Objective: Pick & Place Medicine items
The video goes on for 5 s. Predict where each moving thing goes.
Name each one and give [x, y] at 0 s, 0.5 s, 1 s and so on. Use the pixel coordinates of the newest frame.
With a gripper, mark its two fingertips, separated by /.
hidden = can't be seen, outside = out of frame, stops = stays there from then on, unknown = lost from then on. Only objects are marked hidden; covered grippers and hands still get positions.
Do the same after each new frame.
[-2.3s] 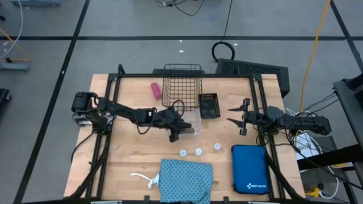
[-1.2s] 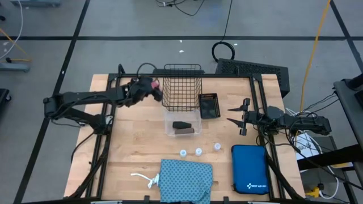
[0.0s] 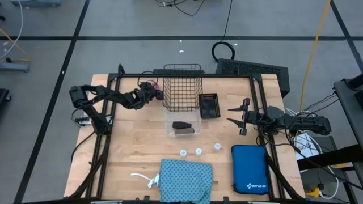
pink bandage roll: [154, 90] [150, 95] [146, 101] [146, 102] [146, 102] [146, 101] [147, 100] [151, 98] [161, 108] [171, 115] [180, 120]
robot's left gripper: [152, 90]/[159, 91] [150, 95]/[157, 96] [138, 104]/[145, 107] [138, 102]/[145, 105] [140, 104]/[147, 108] [140, 104]/[146, 107] [144, 103]/[147, 104] [152, 101]/[154, 103] [162, 111]/[163, 114] [171, 115]/[172, 119] [180, 119]/[180, 123]

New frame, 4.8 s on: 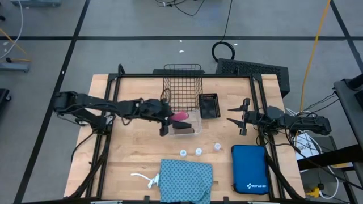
robot's left gripper: [178, 117]/[178, 121] [179, 123]/[180, 127] [180, 123]/[180, 127] [181, 120]/[182, 128] [181, 117]/[182, 126] [174, 108]/[175, 118] [171, 106]/[172, 116] [167, 105]/[168, 115] [156, 101]/[157, 110] [153, 101]/[154, 111] [153, 101]/[154, 110]
robot's right gripper: [227, 118]/[228, 111] [227, 118]/[228, 111] [227, 118]/[228, 111] [227, 118]/[228, 111] [227, 118]/[228, 111] [227, 118]/[228, 111] [227, 118]/[228, 111] [227, 118]/[228, 111] [227, 118]/[228, 111] [230, 113]/[232, 105] [235, 111]/[235, 104]

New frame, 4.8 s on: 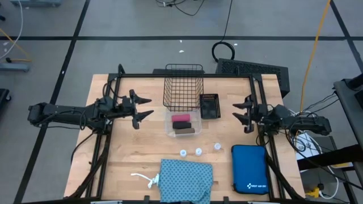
robot's right gripper: [233, 112]/[233, 105] [236, 110]/[235, 104] [231, 129]/[227, 120] [210, 148]/[209, 136] [213, 151]/[213, 140] [215, 151]/[215, 140] [216, 151]/[216, 141] [217, 149]/[217, 141] [216, 149]/[216, 142] [216, 148]/[216, 143] [211, 135]/[213, 130]

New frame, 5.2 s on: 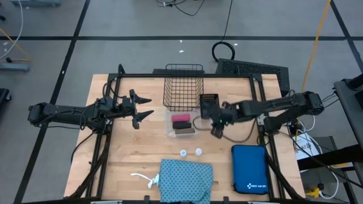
robot's right gripper: [211, 122]/[213, 118] [208, 104]/[210, 100] [209, 100]/[211, 96] [208, 101]/[210, 98] [208, 99]/[210, 96] [209, 101]/[212, 97] [209, 101]/[212, 97] [208, 102]/[212, 96] [209, 98]/[213, 92] [200, 107]/[201, 100] [191, 145]/[187, 133]

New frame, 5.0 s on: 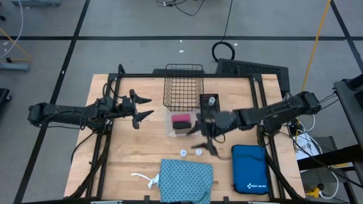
robot's right gripper: [191, 145]/[187, 133] [194, 153]/[191, 141] [197, 154]/[194, 143] [199, 155]/[196, 145] [198, 155]/[195, 146] [198, 154]/[195, 147] [197, 154]/[195, 147] [197, 155]/[195, 146] [198, 154]/[195, 145] [199, 150]/[197, 141] [197, 151]/[195, 141]

